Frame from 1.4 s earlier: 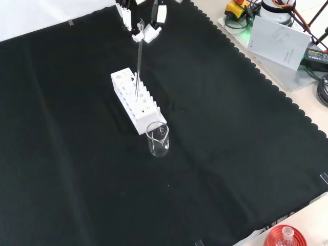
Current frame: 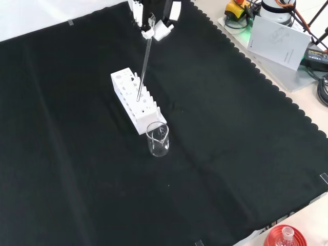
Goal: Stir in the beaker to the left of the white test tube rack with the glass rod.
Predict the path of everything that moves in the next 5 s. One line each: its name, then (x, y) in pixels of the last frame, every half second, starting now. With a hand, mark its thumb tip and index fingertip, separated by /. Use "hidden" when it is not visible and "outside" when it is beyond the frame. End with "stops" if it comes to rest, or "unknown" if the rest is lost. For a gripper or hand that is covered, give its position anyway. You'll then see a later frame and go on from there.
glass rod: (146, 59) (161, 73) (173, 92) (169, 92) (165, 85) (169, 86) (164, 89) (160, 90) (166, 95) (168, 106) (166, 114)
white five-fingered robot hand: (155, 36)/(148, 36) (170, 48)/(163, 49) (181, 65)/(174, 67) (178, 65)/(171, 68) (173, 59)/(165, 61) (177, 60)/(170, 62) (172, 66)/(165, 68) (168, 68)/(160, 69) (171, 72)/(163, 74) (175, 84)/(169, 87) (174, 94)/(168, 97)

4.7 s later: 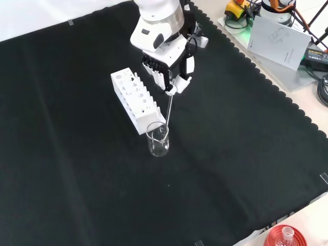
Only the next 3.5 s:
glass rod: (169, 110) (165, 117) (153, 116) (153, 112) (160, 112) (166, 116) (161, 116) (152, 116)
white five-fingered robot hand: (177, 89)/(171, 93) (172, 97)/(166, 100) (159, 94)/(152, 97) (158, 88)/(151, 91) (165, 90)/(158, 93) (172, 94)/(166, 97) (166, 94)/(160, 97) (156, 93)/(150, 96)

